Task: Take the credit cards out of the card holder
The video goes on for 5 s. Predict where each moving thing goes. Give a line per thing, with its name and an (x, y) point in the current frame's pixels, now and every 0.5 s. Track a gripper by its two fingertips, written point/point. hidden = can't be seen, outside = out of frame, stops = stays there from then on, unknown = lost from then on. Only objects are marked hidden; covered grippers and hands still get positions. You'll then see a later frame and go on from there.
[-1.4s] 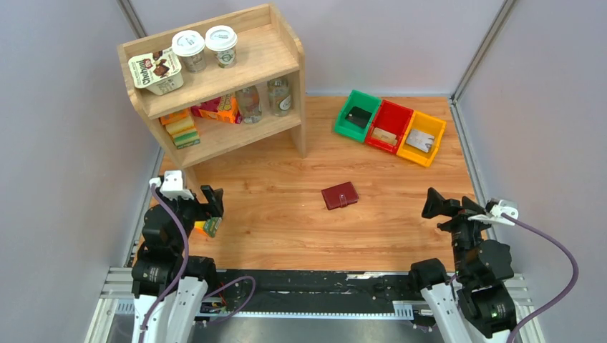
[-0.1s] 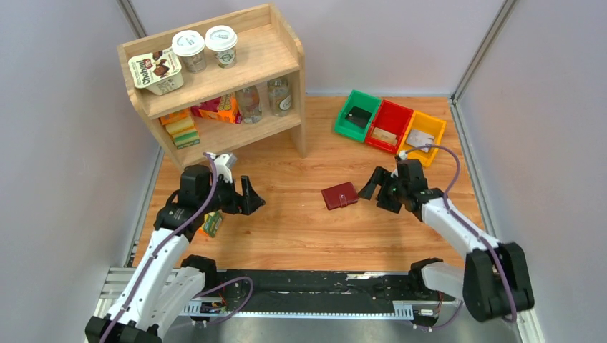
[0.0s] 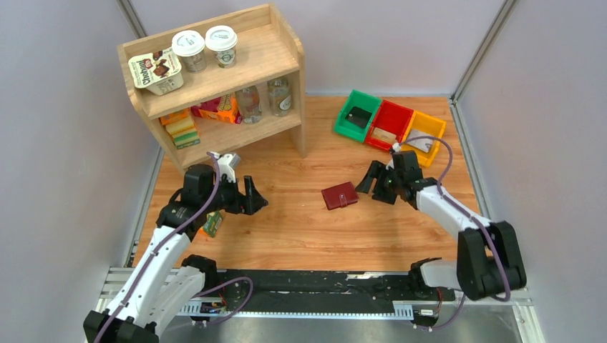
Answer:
red card holder: (340, 196) (340, 196) (340, 196) (327, 201) (305, 209) (302, 209) (298, 211) (300, 213) (300, 213) (304, 214) (308, 213)
robot's left gripper: (247, 200)/(267, 203) (255, 203)/(275, 206) (259, 206)/(279, 208) (260, 207)/(280, 209) (266, 206)/(284, 207) (280, 200)/(296, 200) (286, 211)/(299, 208) (281, 219)/(294, 214) (286, 217)/(295, 213) (294, 221)/(301, 217) (297, 221)/(303, 217)
robot's right gripper: (357, 190)/(372, 196) (324, 191)/(333, 190) (341, 179)/(356, 178) (336, 192)/(347, 191) (318, 195)/(330, 192) (321, 212)/(328, 215) (308, 200)/(315, 204) (309, 198)/(320, 199) (301, 205)/(312, 202) (305, 212)/(315, 209) (302, 208)/(313, 203)

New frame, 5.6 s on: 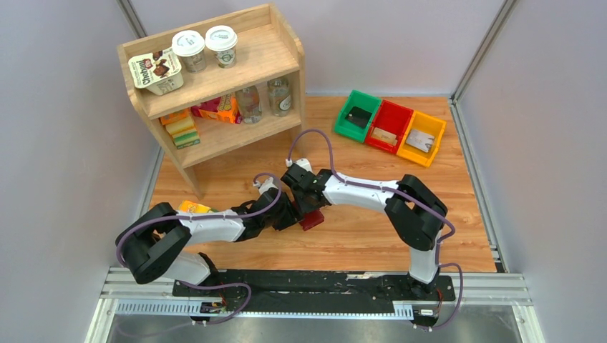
robot's left gripper: (296, 221)/(303, 218) (296, 221)/(303, 218) (295, 219)/(301, 216) (289, 215)/(296, 212) (279, 215)/(295, 212) (282, 216)/(299, 214) (283, 219)/(300, 216) (284, 219)/(302, 218) (292, 208)/(315, 210) (295, 203)/(318, 207) (293, 205)/(312, 207)
robot's right gripper: (306, 209)/(314, 206) (311, 207)/(315, 206) (313, 207)/(316, 206) (317, 208)/(319, 208) (324, 205)/(332, 206) (308, 198)/(324, 198) (319, 205)/(328, 204) (330, 209)/(333, 210) (326, 211)/(326, 211) stops

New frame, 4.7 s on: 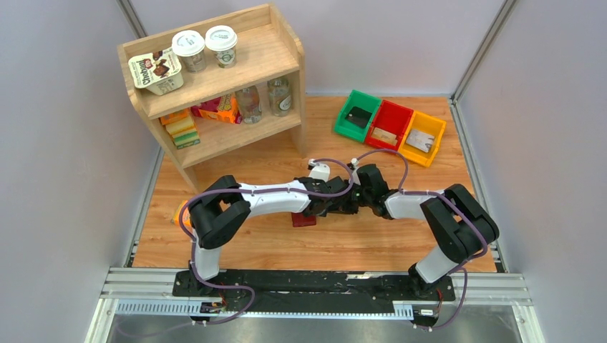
robot's left gripper: (294, 204)/(315, 208) (291, 202)/(309, 204) (278, 211)/(288, 211) (280, 217)/(283, 217) (289, 218)/(291, 217) (295, 218)/(296, 218) (292, 221)/(298, 218) (279, 221)/(289, 216) (290, 215)/(295, 213) (293, 219)/(298, 217) (292, 221)/(296, 219)
robot's right gripper: (325, 209)/(325, 209) (326, 211)/(326, 211) (328, 212)/(328, 212) (332, 208)/(333, 208) (325, 191)/(337, 191) (308, 209)/(323, 209) (294, 209)/(300, 209) (294, 216)/(299, 217) (299, 210)/(299, 210) (308, 204)/(310, 204) (314, 205)/(328, 205)

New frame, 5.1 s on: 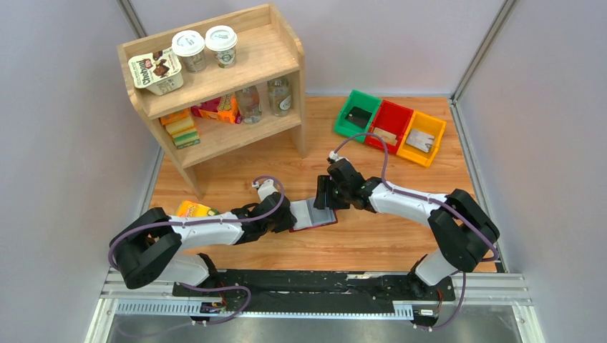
black credit card: hidden hidden hidden (300, 213) (300, 214) (301, 214) (303, 213) (305, 212) (305, 212) (311, 211) (314, 210)
robot's right gripper: (315, 206)/(328, 205) (315, 209)/(326, 209) (309, 207)/(322, 206) (312, 205)/(326, 205) (313, 200)/(322, 199) (303, 209)/(308, 209) (307, 211)/(312, 211) (310, 211)/(313, 212) (311, 210)/(311, 210) (315, 208)/(315, 208) (322, 207)/(323, 207)

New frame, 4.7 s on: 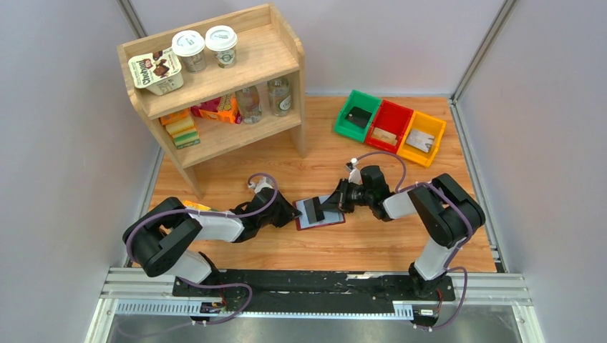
black credit card: (314, 210) (315, 210) (317, 210) (323, 203) (339, 173) (351, 144) (345, 131) hidden (360, 116) (359, 118) (356, 121)
robot's left gripper: (299, 215)/(301, 214) (300, 215)/(302, 213) (300, 215)/(302, 214) (300, 215)/(302, 214) (281, 205)/(295, 200) (224, 176)/(246, 172) (194, 186)/(219, 182) (190, 188)/(215, 183) (191, 188)/(215, 184) (191, 188)/(215, 184) (201, 189)/(224, 186)
robot's right gripper: (320, 207)/(320, 207) (321, 208)/(323, 209) (319, 207)/(320, 207) (328, 204)/(328, 204) (346, 187)/(346, 187) (356, 140)/(356, 140) (351, 120)/(351, 120) (359, 111)/(359, 111) (358, 114)/(358, 113) (356, 120)/(359, 115) (355, 111)/(371, 101)

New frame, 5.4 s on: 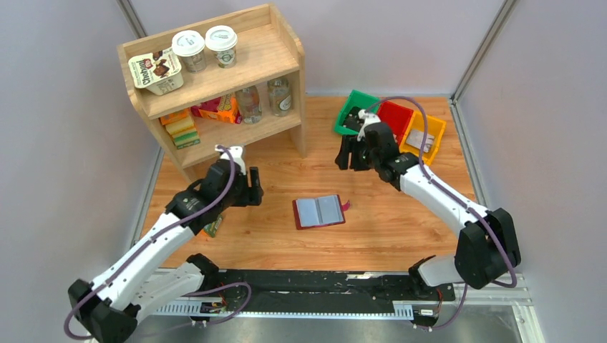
robot's left gripper: (242, 193)/(263, 192) (283, 205)/(302, 207) (297, 208)/(308, 208) (296, 218)/(303, 217) (297, 217)/(303, 217) (296, 218)/(302, 217) (285, 221)/(293, 219) (287, 213)/(295, 211) (291, 219)/(295, 217) (294, 218)/(296, 217) (297, 215)/(297, 215)
robot's right gripper: (337, 161)/(353, 159) (328, 200)/(344, 201) (328, 207)/(340, 208) (325, 210)/(336, 212) (318, 208)/(331, 209) (307, 211)/(317, 211) (310, 211)/(320, 212) (306, 210)/(314, 210) (304, 212)/(311, 212) (308, 211)/(309, 211) (312, 208)/(312, 208)

